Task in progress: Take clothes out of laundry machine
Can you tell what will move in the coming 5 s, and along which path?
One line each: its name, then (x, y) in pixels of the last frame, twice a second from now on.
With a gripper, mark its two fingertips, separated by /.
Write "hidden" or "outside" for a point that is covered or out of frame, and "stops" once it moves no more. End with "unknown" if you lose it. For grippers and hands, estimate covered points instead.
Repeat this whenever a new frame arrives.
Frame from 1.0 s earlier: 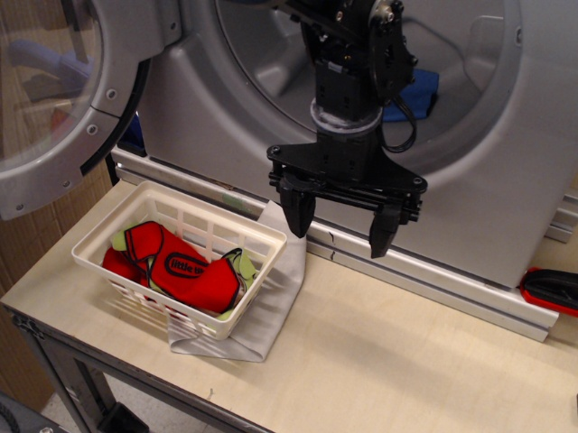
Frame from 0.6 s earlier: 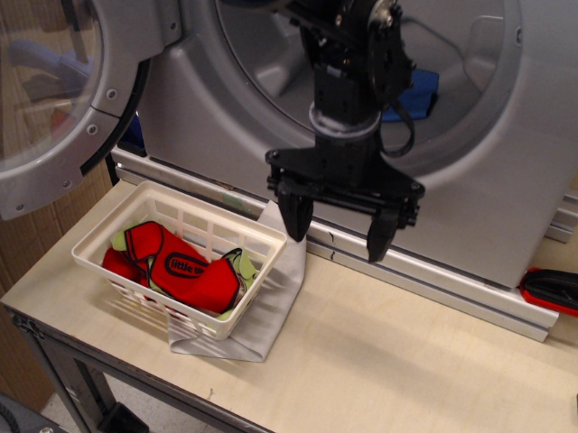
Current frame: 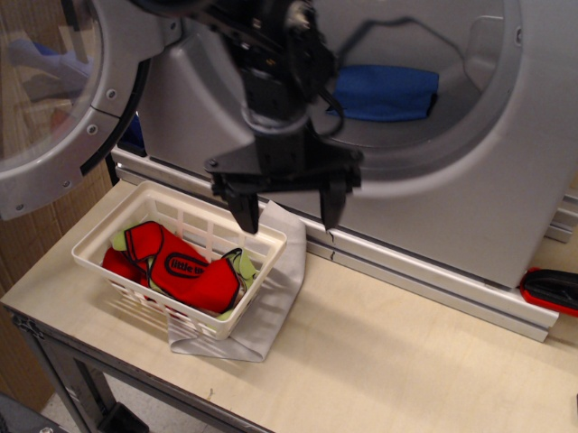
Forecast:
blue cloth: (385, 93) (385, 93) (385, 93) (385, 93) (385, 93) (392, 90) (402, 87) (404, 98) (390, 147) (308, 197) (226, 247)
black robot gripper: (251, 233)/(330, 229) (278, 184)/(352, 162) (303, 154)/(367, 120) (330, 142)/(386, 102) (334, 130)/(381, 87) (351, 120)/(395, 79) (366, 107)/(401, 75) (370, 117)/(386, 106) (352, 163)/(366, 156) (268, 216)/(283, 207) (184, 268)/(200, 259)

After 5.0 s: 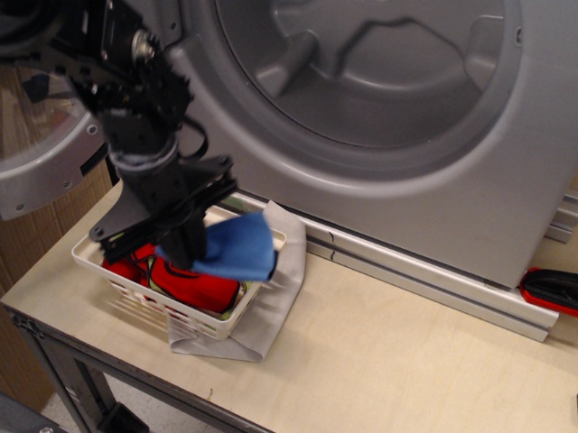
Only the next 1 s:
blue cloth: (226, 247) (206, 249) (187, 252)
black robot gripper: (184, 268)/(200, 259) (168, 258)/(196, 244) (151, 249)/(192, 228)

